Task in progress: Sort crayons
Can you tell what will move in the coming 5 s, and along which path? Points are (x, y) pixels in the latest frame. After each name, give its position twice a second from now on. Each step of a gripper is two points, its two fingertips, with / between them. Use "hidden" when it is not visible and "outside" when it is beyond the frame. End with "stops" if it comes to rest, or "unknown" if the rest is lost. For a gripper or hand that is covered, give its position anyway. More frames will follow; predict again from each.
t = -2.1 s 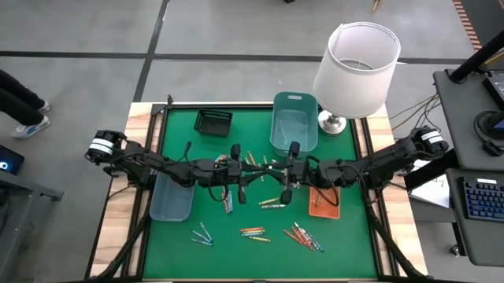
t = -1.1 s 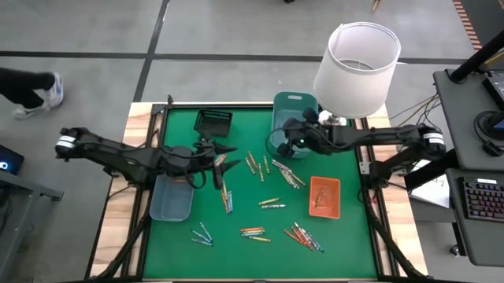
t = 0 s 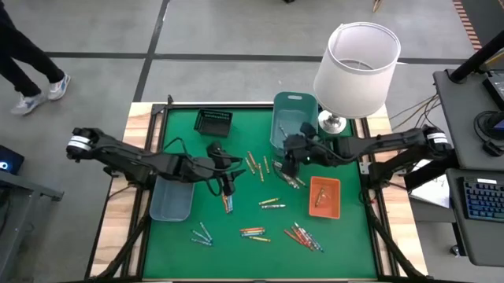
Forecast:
yellow crayon: (250, 165) (250, 165) (250, 165) (250, 165) (250, 165) (250, 165) (250, 166) (251, 170) (255, 178) (261, 176) (263, 176)
robot's left gripper: (243, 160)/(246, 169) (247, 168)/(247, 178) (247, 162)/(245, 171) (244, 161)/(242, 170) (251, 157)/(248, 165) (251, 161)/(248, 168) (248, 163)/(247, 168) (245, 169)/(245, 169) (254, 182)/(254, 182) (263, 176)/(263, 176) (263, 178)/(263, 178)
robot's right gripper: (279, 149)/(282, 144) (277, 167)/(278, 162) (280, 165)/(281, 160) (280, 169)/(281, 163) (280, 167)/(281, 163) (281, 164)/(282, 160) (281, 164)/(282, 160) (282, 165)/(282, 160) (275, 180)/(276, 175) (275, 185)/(274, 181) (261, 183)/(262, 173)

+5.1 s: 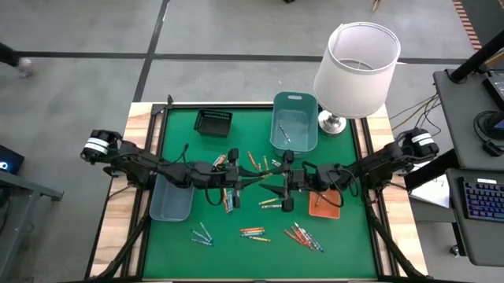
robot's left gripper: (263, 177)/(263, 177) (262, 175)/(262, 178) (251, 160)/(252, 169) (249, 152)/(251, 161) (246, 157)/(249, 165) (251, 161)/(252, 169) (257, 157)/(254, 163) (252, 156)/(249, 161) (251, 158)/(249, 162) (243, 154)/(243, 155) (210, 160)/(210, 160)
robot's right gripper: (259, 183)/(260, 173) (259, 175)/(259, 175) (301, 177)/(301, 177) (317, 188)/(319, 186) (309, 189)/(314, 183) (303, 192)/(305, 186) (301, 188)/(303, 181) (299, 180)/(302, 173) stops

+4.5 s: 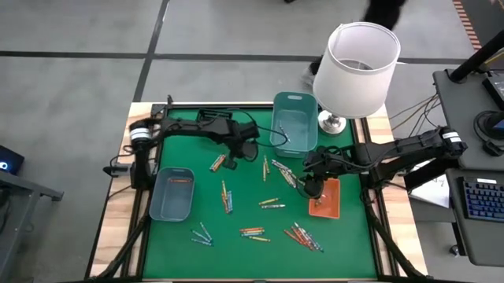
robot's left gripper: (243, 154)/(243, 155) (210, 160)/(210, 160) (178, 190)/(178, 190) (172, 191)/(175, 193) (191, 187)/(193, 190) (214, 209)/(213, 213) (210, 221)/(208, 226) (207, 222)/(204, 231) (205, 221)/(202, 229) (208, 219)/(205, 227) (208, 222)/(208, 222)
robot's right gripper: (300, 179)/(302, 172) (298, 179)/(300, 171) (297, 176)/(299, 169) (295, 176)/(297, 169) (295, 182)/(297, 175) (299, 197)/(300, 189) (298, 205)/(298, 197) (298, 206)/(298, 197) (296, 203)/(296, 195) (295, 200)/(296, 191) (294, 199)/(295, 190)

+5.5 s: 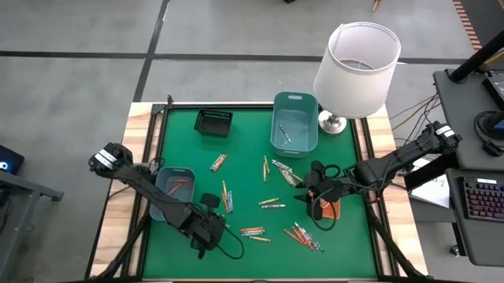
blue crayon: (222, 222) (221, 178) (220, 135) (219, 118) hidden hidden (212, 125) stops
robot's left gripper: (216, 220)/(216, 220) (220, 165)/(220, 165) (206, 120)/(206, 120) (205, 120)/(206, 122) (215, 113)/(216, 115) (236, 109)/(236, 111) (228, 138)/(228, 140) (223, 165)/(223, 167) (223, 150)/(224, 151) (223, 148)/(224, 150) (223, 146)/(224, 148)
robot's right gripper: (294, 197)/(295, 188) (294, 196)/(295, 187) (292, 193)/(294, 184) (290, 186)/(292, 177) (284, 151)/(287, 142) (281, 135)/(285, 127) (269, 163)/(272, 157) (282, 184)/(286, 177) (265, 186)/(270, 180) (263, 179)/(268, 174) (261, 179)/(266, 175)

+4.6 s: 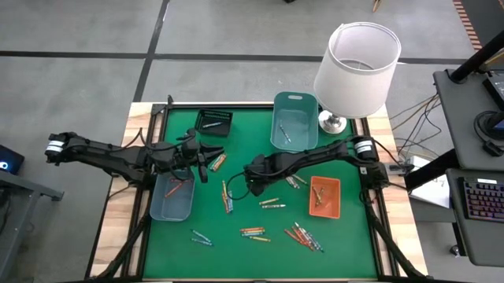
yellow crayon: hidden hidden hidden hidden hidden (255, 179) (288, 184) (321, 188) (326, 188) hidden hidden
robot's right gripper: (263, 178)/(268, 174) (261, 179)/(266, 175) (262, 179)/(266, 175) (261, 182)/(264, 179) (262, 182)/(262, 182) (263, 185)/(263, 184) (295, 191)/(295, 191) (330, 197)/(330, 197) (331, 197)/(331, 197) (326, 198)/(328, 196) (320, 197)/(324, 193)

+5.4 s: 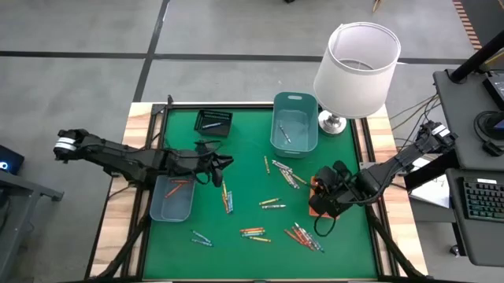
robot's left gripper: (232, 158)/(233, 160) (222, 162)/(223, 164) (219, 173)/(220, 175) (219, 161)/(221, 164) (221, 158)/(224, 162) (221, 159)/(224, 162) (221, 158)/(225, 161) (222, 159)/(225, 162) stops
robot's right gripper: (309, 184)/(312, 180) (291, 170)/(292, 167) (285, 163)/(286, 161) stops

